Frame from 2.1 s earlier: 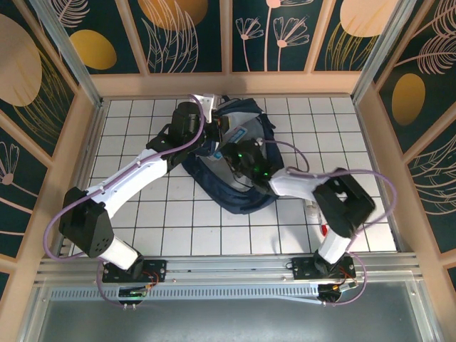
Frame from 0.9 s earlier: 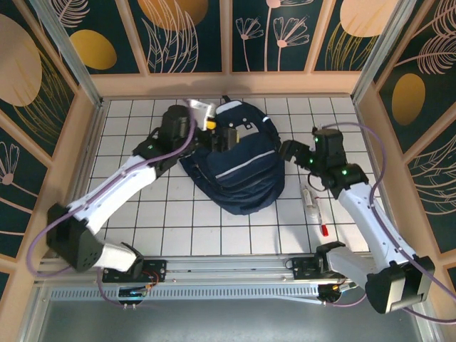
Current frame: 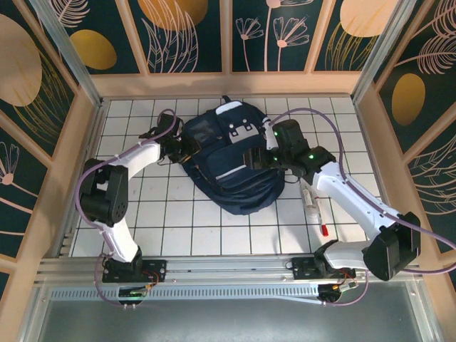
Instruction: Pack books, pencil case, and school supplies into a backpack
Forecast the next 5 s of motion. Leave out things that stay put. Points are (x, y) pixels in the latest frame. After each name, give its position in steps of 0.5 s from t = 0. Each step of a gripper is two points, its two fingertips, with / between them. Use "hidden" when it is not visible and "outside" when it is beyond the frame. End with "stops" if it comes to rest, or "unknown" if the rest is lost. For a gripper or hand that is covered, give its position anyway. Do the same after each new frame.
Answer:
navy blue backpack: (232, 157) (232, 159) (229, 155) (211, 144) (205, 141) (205, 142) (205, 142) (205, 142) (214, 148) (223, 156) (225, 159)
left gripper: (197, 148)/(186, 161) (195, 154)/(189, 162) (197, 164)/(192, 171) (199, 170)/(195, 178) (203, 169)/(200, 175) (208, 165)/(206, 169) (206, 168)/(204, 173) (203, 172)/(200, 179) (202, 173)/(198, 181) (208, 175)/(206, 186) (220, 180)/(220, 191)
right gripper: (245, 156)/(246, 161) (217, 179)/(220, 187) (226, 177)/(228, 184) (221, 175)/(223, 183) (221, 170)/(223, 177) (226, 162)/(228, 168) (226, 161)/(228, 166) (225, 161)/(227, 166) (226, 170)/(228, 175) (228, 180)/(230, 185) (233, 184)/(234, 189)

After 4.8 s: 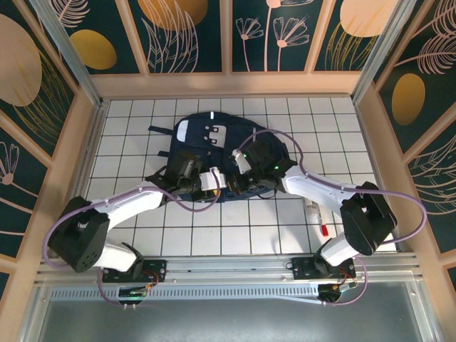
navy blue backpack: (224, 158) (226, 160) (219, 159) (220, 160) (230, 165) (234, 165) (234, 163) (231, 163) stops
left gripper: (217, 177)/(216, 192) (225, 184)/(225, 189) (213, 181)/(213, 186) (202, 176)/(204, 189) (201, 174)/(206, 203) (218, 190)/(219, 199) (217, 190)/(217, 195) (222, 190)/(222, 195) (226, 190)/(226, 195) (231, 190)/(231, 195) (219, 183)/(220, 194)
right gripper: (229, 182)/(232, 187) (236, 185)/(237, 190) (252, 186)/(253, 191) (243, 190)/(245, 195) (222, 200)/(225, 206) (230, 206)/(232, 211) (251, 199)/(252, 204) (248, 196)/(249, 201) (244, 193)/(245, 198) stops

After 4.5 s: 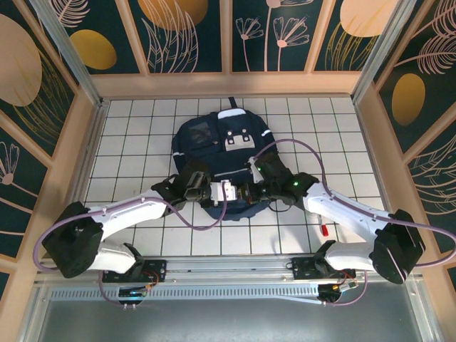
navy blue backpack: (226, 162) (230, 164) (234, 165) (236, 165) (236, 164) (234, 164) (229, 167) (224, 169) (223, 170) (226, 167) (227, 170)
left gripper: (232, 190)/(232, 195) (218, 182)/(220, 194) (204, 174)/(207, 192) (203, 170)/(208, 200) (226, 186)/(226, 204) (228, 189)/(228, 198) (220, 185)/(219, 202) (212, 181)/(211, 206) (224, 193)/(222, 202) (226, 190)/(225, 195) (219, 187)/(219, 192)
right gripper: (239, 190)/(240, 195) (240, 193)/(241, 198) (242, 196)/(243, 201) (242, 198)/(243, 203) (244, 194)/(246, 199) (251, 185)/(252, 190) (254, 174)/(255, 179) (257, 163)/(258, 168) (257, 165)/(259, 170) (271, 165)/(259, 182) (256, 175)/(253, 197)

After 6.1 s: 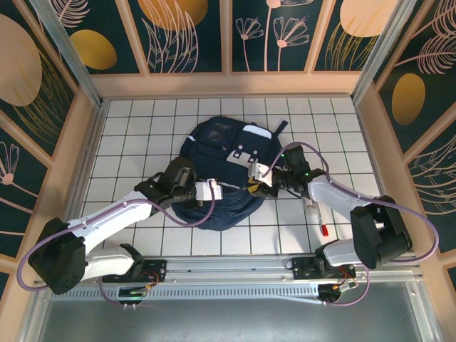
navy blue backpack: (227, 172) (227, 171) (229, 170) (231, 169) (232, 169) (233, 169) (233, 169) (233, 169) (233, 169) (233, 164) (232, 156)
left gripper: (217, 188)/(217, 193) (218, 187)/(219, 192) (223, 183)/(224, 188) (226, 184)/(227, 189) (227, 186)/(228, 191) (233, 190)/(233, 195) (240, 194)/(240, 200) (238, 196)/(238, 201) (230, 197)/(230, 202) (220, 200)/(220, 204) (230, 198)/(229, 203)
right gripper: (252, 180)/(249, 190) (248, 185)/(248, 191) (250, 185)/(248, 193) (248, 185)/(243, 195) (235, 190)/(234, 198) (236, 191)/(240, 200) (245, 190)/(256, 201) (246, 191)/(255, 200) (247, 190)/(253, 197) (257, 179)/(262, 185) (264, 165)/(269, 171)

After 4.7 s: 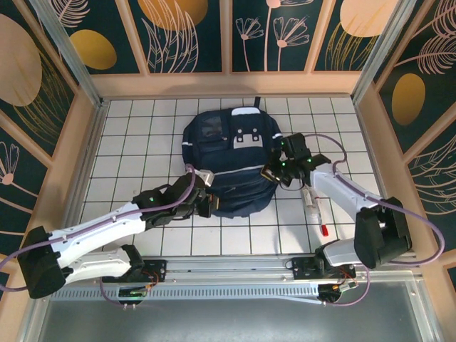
navy blue backpack: (232, 160) (232, 153) (232, 153) stops
left gripper: (217, 201)/(217, 205) (239, 197)/(237, 202) (239, 194)/(237, 199) (239, 191)/(237, 196) (238, 187)/(237, 191) (236, 179)/(236, 183) (237, 178)/(237, 183) (236, 180)/(236, 185) (234, 175)/(234, 179) (232, 172)/(232, 176) (224, 175)/(224, 179)
right gripper: (263, 172)/(268, 177) (265, 160)/(270, 166) (257, 162)/(262, 168) (249, 163)/(254, 169) (243, 163)/(247, 170) (241, 161)/(245, 167) (240, 161)/(245, 167) (238, 159)/(243, 165) stops

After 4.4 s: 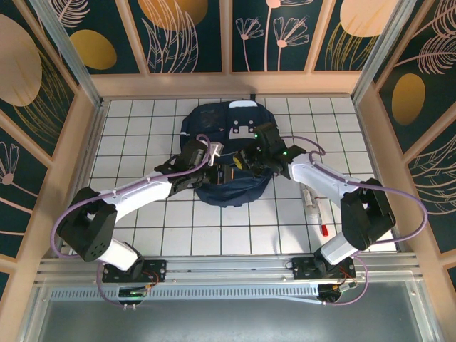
navy blue backpack: (228, 152) (228, 153) (229, 155) (231, 158) (232, 161) (228, 167) (233, 166) (234, 166) (231, 166) stops
left gripper: (233, 172)/(233, 176) (225, 174)/(225, 178) (215, 177)/(215, 181) (213, 180)/(213, 185) (216, 180)/(215, 185) (202, 175)/(202, 180) (192, 166)/(204, 179) (217, 166)/(232, 184) (217, 158)/(224, 170) (216, 150)/(217, 156) (216, 149)/(215, 154)
right gripper: (234, 159)/(239, 165) (235, 159)/(240, 166) (239, 160)/(243, 166) (240, 160)/(247, 170) (229, 161)/(237, 174) (223, 164)/(229, 172) (229, 161)/(241, 178) (242, 157)/(254, 175) (266, 168)/(282, 187) (291, 179)/(310, 198) (291, 187)/(312, 203)

